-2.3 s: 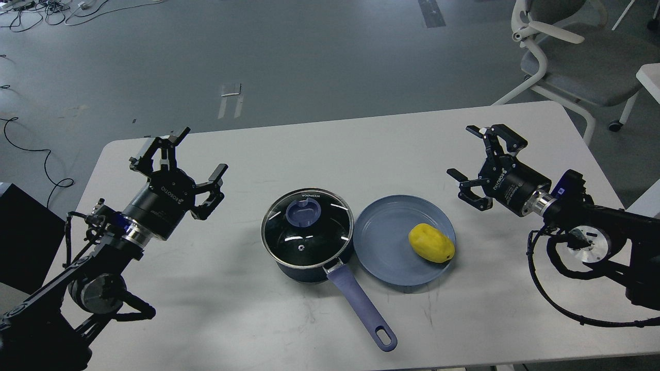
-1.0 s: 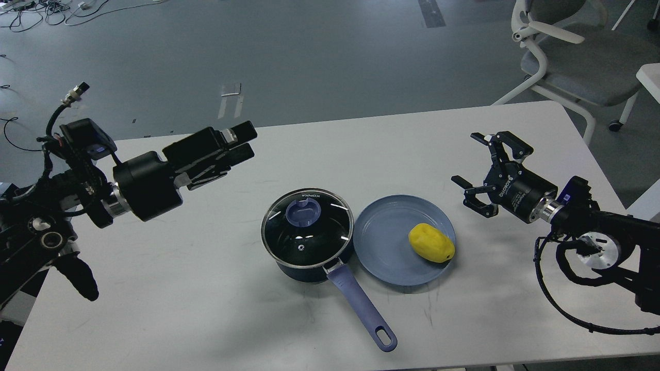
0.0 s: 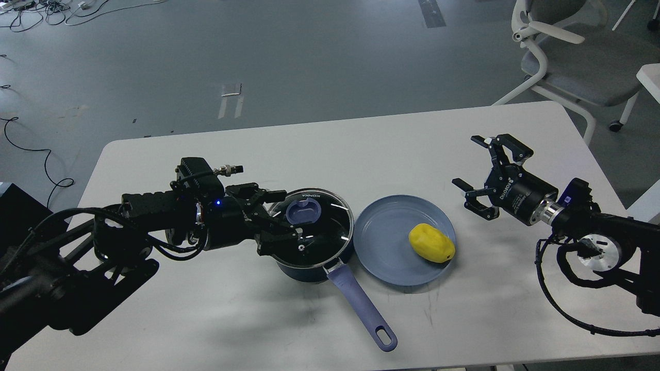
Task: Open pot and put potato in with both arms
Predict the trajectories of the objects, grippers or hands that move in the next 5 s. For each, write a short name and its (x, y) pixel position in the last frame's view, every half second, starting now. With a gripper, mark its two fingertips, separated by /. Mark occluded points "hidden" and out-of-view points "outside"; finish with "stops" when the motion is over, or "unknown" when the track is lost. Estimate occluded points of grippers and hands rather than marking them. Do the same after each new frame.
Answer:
glass lid with blue knob: (307, 227) (307, 227) (307, 225) (268, 222) (215, 219) (181, 228) (179, 254) (184, 256) stops
robot's left gripper: (314, 225)/(289, 196) (319, 227)/(296, 200) (319, 221)/(305, 205) (316, 210)/(304, 196) (236, 185)/(222, 175) (184, 218)/(169, 210) (187, 242)/(171, 235) (195, 246)/(170, 236) (195, 243)/(165, 232) (181, 142)/(168, 162) (143, 61)/(168, 105)
robot's right gripper: (476, 136)/(457, 176) (477, 137)/(458, 177) (477, 137)/(458, 177) (476, 137)/(457, 177) (476, 135)/(457, 175) (475, 138)/(456, 177) (475, 138)/(457, 178) (476, 138)/(457, 177) (476, 137)/(458, 177) (464, 125)/(457, 164) (425, 156)/(456, 155)

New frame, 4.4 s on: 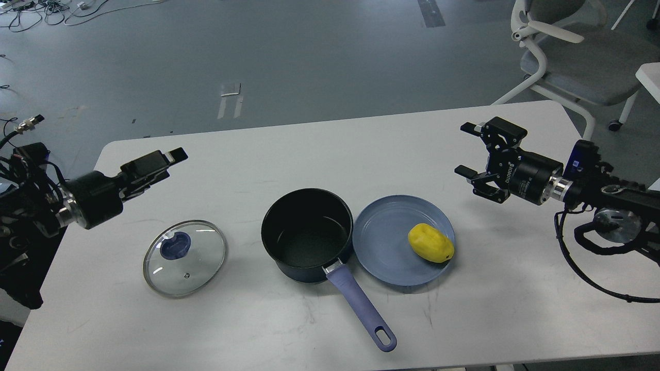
yellow potato: (431, 243) (431, 243) (431, 243) (431, 243) (430, 245) (418, 230) (374, 202) (332, 195) (326, 203) (324, 222) (303, 251)
robot's left gripper: (184, 156)/(166, 171) (143, 62)/(168, 106) (151, 61)/(176, 105) (147, 53)/(175, 98) (144, 51)/(172, 97) (145, 52)/(173, 97) (147, 52)/(175, 97) (151, 54)/(179, 99) stops
robot's right gripper: (470, 126)/(459, 166) (425, 148)/(456, 152) (431, 224)/(457, 196) (425, 250)/(448, 221) (416, 253)/(436, 226) (418, 251)/(427, 241) (367, 195)/(378, 186) (315, 184)/(328, 178) (313, 196)/(327, 194) (315, 208)/(339, 205) (310, 206)/(341, 205)

